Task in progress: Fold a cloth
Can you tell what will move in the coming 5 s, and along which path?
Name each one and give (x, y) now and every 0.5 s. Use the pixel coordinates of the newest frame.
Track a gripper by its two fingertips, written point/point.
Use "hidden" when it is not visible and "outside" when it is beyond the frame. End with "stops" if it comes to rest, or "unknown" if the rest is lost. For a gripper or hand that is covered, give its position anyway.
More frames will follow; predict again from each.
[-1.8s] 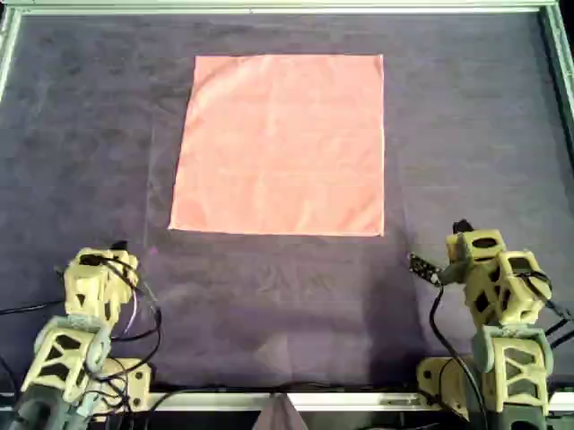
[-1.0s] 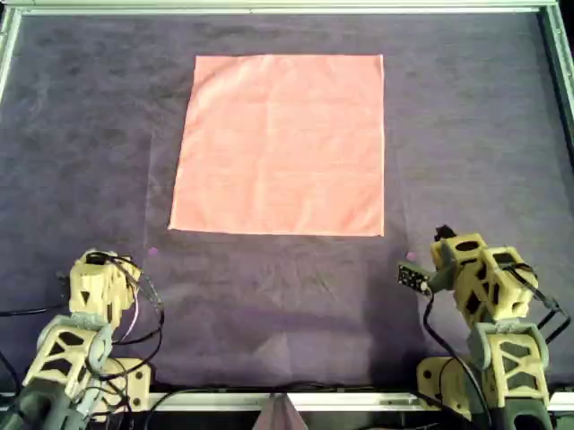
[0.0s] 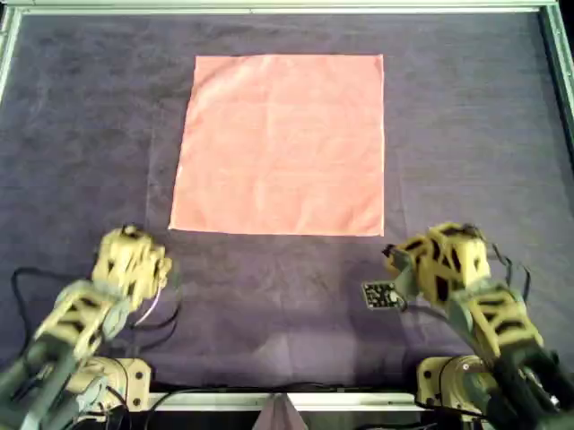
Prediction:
pink cloth: (283, 147) (283, 146) (283, 146) (283, 145) (283, 144) (283, 146) (283, 152) (282, 156) (283, 154) (283, 136) (283, 129)
left gripper: (169, 254)/(163, 263) (176, 233)/(172, 243) (184, 220)/(181, 229) (189, 216)/(186, 223) (189, 218)/(187, 222) (188, 221)/(187, 224) (187, 228)/(185, 232) (189, 222)/(187, 226) (199, 192)/(197, 195) (213, 142)/(212, 146) (203, 120)/(201, 124)
right gripper: (386, 248)/(388, 259) (373, 235)/(379, 244) (368, 228)/(375, 235) (366, 221)/(373, 229) (369, 222)/(373, 227) (370, 224)/(374, 227) (372, 229)/(376, 233) (371, 217)/(374, 221) (366, 189)/(366, 193) (369, 131)/(365, 136) (368, 109)/(364, 115)

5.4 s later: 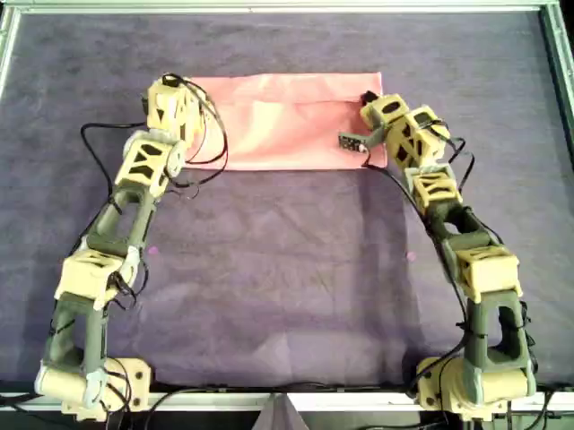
left gripper: (195, 102)/(193, 106) (184, 97)/(182, 100) (185, 91)/(184, 97) (182, 94)/(182, 105) (139, 83)/(149, 107) (93, 90)/(113, 124) (85, 171)/(102, 205) (108, 213)/(124, 237) (122, 220)/(132, 244) (136, 228)/(140, 251) (161, 199)/(160, 218)
right gripper: (367, 92)/(363, 98) (367, 90)/(363, 96) (367, 80)/(363, 90) (383, 79)/(380, 91) (425, 104)/(419, 120) (464, 143)/(454, 162) (459, 203)/(450, 220) (442, 224)/(435, 241) (434, 218)/(429, 235) (425, 211)/(423, 229) (408, 191)/(409, 207)

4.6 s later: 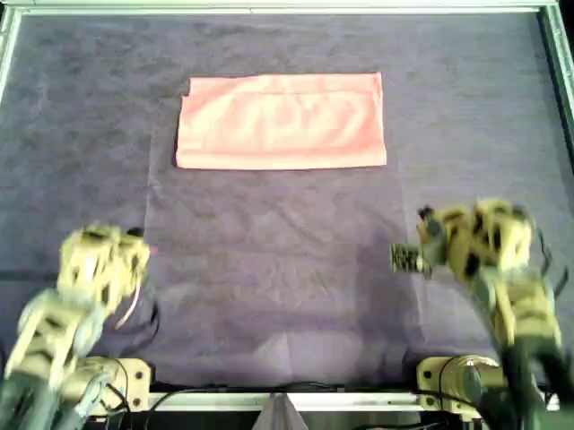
pink cloth: (283, 122) (283, 122) (283, 122) (283, 122) (282, 122) (282, 121) (281, 121) (281, 122) (282, 123) (281, 139) (281, 157)
left gripper: (139, 229)/(142, 253) (166, 191)/(165, 210) (189, 158)/(185, 173) (190, 153)/(186, 165) (190, 151)/(187, 160) (190, 152)/(187, 159) (190, 154)/(188, 158) (189, 157)/(188, 161) (189, 161)/(187, 164) (188, 176)/(186, 180) (187, 195)/(185, 199)
right gripper: (423, 210)/(422, 228) (404, 186)/(406, 202) (389, 162)/(392, 176) (382, 150)/(386, 165) (375, 145)/(379, 159) (370, 146)/(374, 156) (366, 148)/(370, 154) (370, 149)/(374, 154) (376, 150)/(380, 155) (380, 166)/(384, 171) (383, 186)/(387, 190)

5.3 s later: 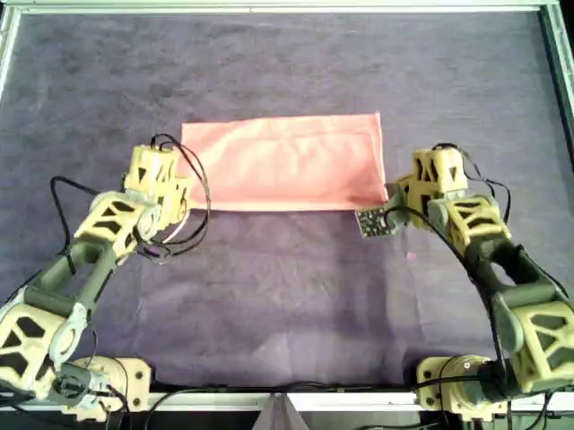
pink cloth: (281, 165) (288, 181) (287, 187) stops
left gripper: (180, 199)/(178, 202) (195, 219)/(193, 224) (191, 220)/(188, 231) (178, 218)/(176, 238) (161, 223)/(162, 241) (159, 229)/(161, 246) (160, 229)/(161, 246) (160, 229)/(161, 246) (162, 236)/(163, 251) stops
right gripper: (386, 195)/(389, 200) (392, 207)/(396, 213) (393, 215)/(396, 225) (403, 221)/(403, 237) (415, 229)/(412, 245) (410, 233)/(409, 249) (400, 229)/(402, 246) (391, 211)/(395, 228) (375, 205)/(380, 222) (364, 208)/(370, 223) (365, 211)/(371, 223)

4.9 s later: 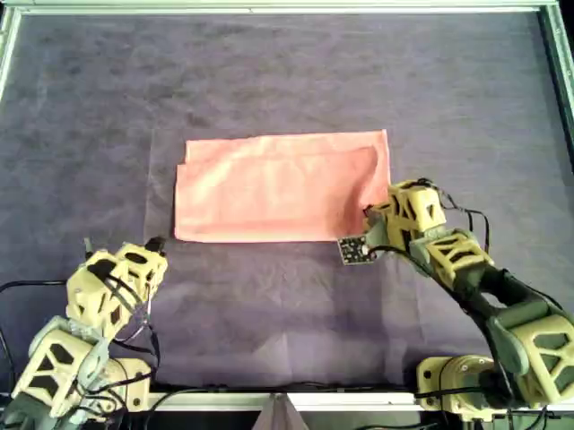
pink cloth: (284, 187) (284, 187) (265, 185) (239, 186) (230, 187) stops
left gripper: (162, 238)/(163, 254) (162, 238)/(163, 254) (162, 238)/(163, 254) (162, 238)/(163, 254) (152, 235)/(154, 251) (137, 231)/(141, 247) (133, 222)/(137, 239) (131, 219)/(135, 234) (128, 225)/(130, 235) (116, 231)/(117, 237) (114, 248)/(115, 253)
right gripper: (364, 211)/(370, 223) (368, 215)/(372, 222) (322, 194)/(324, 200) (235, 191)/(238, 197) (208, 198)/(213, 207) (206, 206)/(213, 218) (314, 154)/(321, 170) (405, 140)/(409, 157) (436, 197)/(433, 206) (449, 228)/(445, 235) (442, 249)/(438, 254)

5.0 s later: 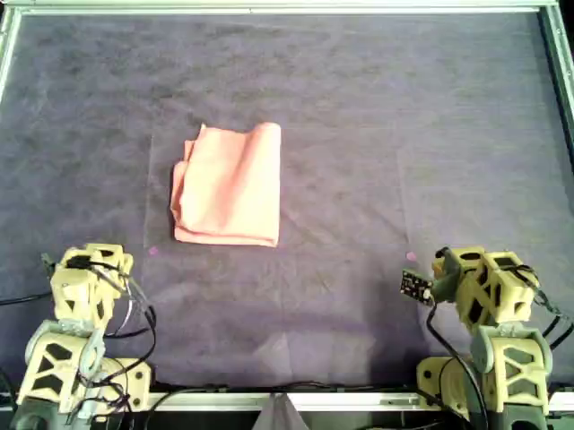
left gripper: (114, 249)/(115, 254) (115, 258)/(116, 263) (115, 261)/(116, 266) (116, 264)/(116, 269) stops

